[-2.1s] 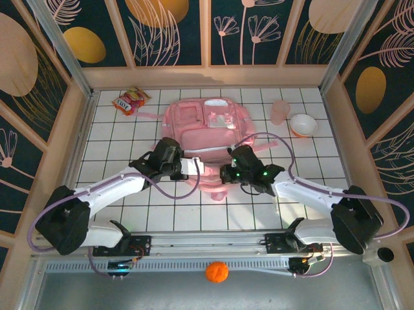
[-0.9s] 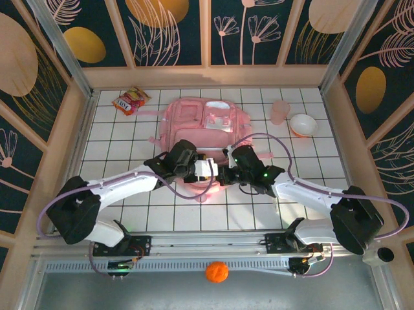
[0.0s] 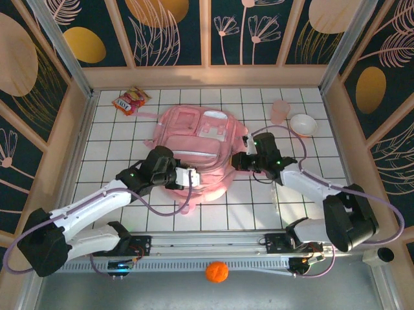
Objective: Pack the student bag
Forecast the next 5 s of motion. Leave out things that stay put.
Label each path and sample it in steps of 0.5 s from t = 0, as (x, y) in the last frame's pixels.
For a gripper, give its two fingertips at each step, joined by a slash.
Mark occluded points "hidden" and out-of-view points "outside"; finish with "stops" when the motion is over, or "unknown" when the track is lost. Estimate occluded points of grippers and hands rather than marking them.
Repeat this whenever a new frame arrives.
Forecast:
robot's left gripper: (191, 171)/(191, 171) (190, 174)/(190, 174) (189, 162)/(193, 181) (195, 160)/(196, 177) (196, 167)/(196, 167) stops
robot's right gripper: (232, 160)/(232, 160) (234, 153)/(234, 153) (244, 139)/(253, 141) (230, 154)/(239, 156) (233, 149)/(242, 151) (247, 140)/(257, 139) (233, 145)/(247, 136) (223, 160)/(226, 147) (220, 167)/(221, 155) (218, 166)/(219, 157) (219, 166)/(220, 158)

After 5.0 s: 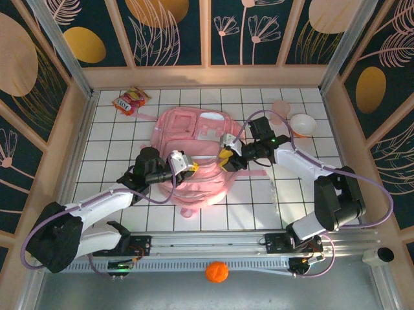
robot's left gripper: (197, 166)/(197, 166) (197, 166)/(197, 166) (197, 163)/(197, 163) (197, 163)/(198, 164) (197, 163)/(197, 164) (206, 162)/(207, 162) (188, 135)/(203, 143) (166, 144)/(178, 142) (174, 154)/(175, 154) (170, 154)/(170, 154) (169, 153)/(169, 153)
robot's right gripper: (219, 166)/(220, 158) (220, 163)/(220, 163) (219, 165)/(219, 165) (220, 166)/(220, 165) (220, 169)/(221, 169) (217, 171)/(217, 171) (218, 172)/(218, 172) (219, 172)/(219, 172) (228, 164)/(228, 164) (216, 170)/(216, 170) (197, 173)/(197, 173)

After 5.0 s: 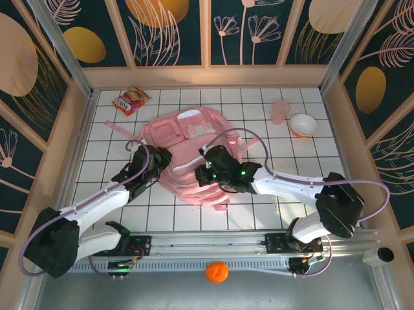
pink backpack: (191, 154) (184, 152) (180, 149) (185, 147) (189, 145) (193, 143) stops
robot's left gripper: (169, 153)/(169, 153) (165, 153)/(166, 153) (164, 154)/(164, 154) (160, 153)/(166, 148) (168, 137)/(182, 148) (184, 150)/(185, 169) (182, 142)/(182, 159) (185, 153)/(185, 154) (186, 152)/(186, 152) (186, 150)/(186, 150) (189, 147)/(189, 147)
robot's right gripper: (196, 173)/(196, 173) (201, 166)/(201, 166) (195, 166)/(195, 166) (193, 172)/(193, 172) (219, 152)/(219, 152) (220, 154)/(220, 154) (221, 155)/(221, 155) (221, 153)/(221, 153) (223, 147)/(223, 147) (212, 155)/(212, 155) (208, 154)/(208, 154)

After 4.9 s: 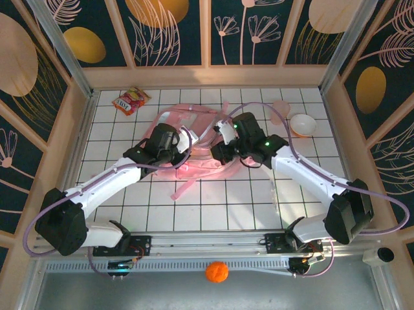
pink backpack: (194, 143) (197, 143) (198, 145) (195, 147) (193, 149) (187, 150) (180, 149) (175, 149) stops
robot's left gripper: (188, 148)/(188, 148) (193, 146)/(194, 146) (193, 149)/(193, 149) (191, 160)/(191, 160) (182, 155)/(185, 167) (177, 135)/(192, 152) (171, 132)/(190, 142) (173, 132)/(192, 141) (175, 133)/(193, 141) (176, 132)/(193, 141) (180, 136)/(195, 146)
robot's right gripper: (211, 153)/(211, 153) (201, 150)/(201, 150) (197, 155)/(201, 154) (229, 142)/(236, 143) (228, 169)/(232, 170) (203, 183)/(208, 183) (183, 183)/(190, 182) (247, 170)/(259, 174) (270, 188)/(283, 192) (271, 192)/(280, 195) (269, 178)/(275, 181)

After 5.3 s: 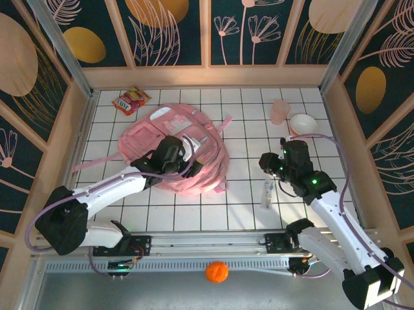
clear plastic stationery pack: (267, 194) (267, 194) (267, 194) (267, 194) (267, 192) (240, 167) (216, 151) (205, 148) (201, 150) (199, 150) (198, 151)
robot's left gripper: (187, 150)/(200, 162) (188, 152)/(194, 158) (188, 146)/(189, 147) (188, 146)/(190, 147) (189, 146)/(190, 147) (190, 144)/(192, 145) (190, 138)/(192, 139) stops
robot's right gripper: (262, 159)/(266, 161) (259, 173)/(280, 184) (260, 183)/(280, 194) (262, 189)/(275, 196) (265, 191)/(273, 195) (250, 156)/(256, 160) (212, 145)/(215, 150) (202, 141)/(204, 147) (201, 144)/(203, 151) (197, 140)/(200, 151) (197, 142)/(200, 152)

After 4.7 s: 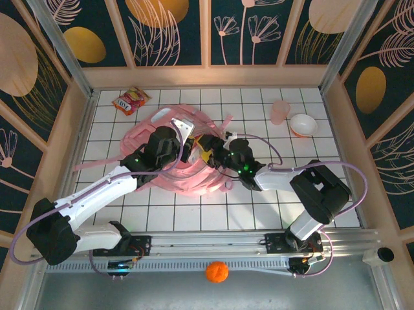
robot's left gripper: (190, 136)/(191, 137) (190, 136)/(191, 137) (190, 136)/(191, 137) (190, 136)/(192, 137) (192, 136)/(193, 136) (189, 134)/(190, 134) (190, 135)/(191, 136) (192, 136)/(193, 137) (189, 135)/(190, 135) (195, 139)/(195, 140) (202, 164)/(203, 165)
robot's right gripper: (197, 141)/(200, 151) (197, 142)/(200, 153) (196, 143)/(199, 152) (191, 150)/(195, 156) (183, 142)/(186, 147) (191, 143)/(195, 149) (197, 144)/(200, 149) (194, 136)/(196, 140) (195, 135)/(198, 139) (216, 140)/(221, 146) (228, 145)/(235, 153)

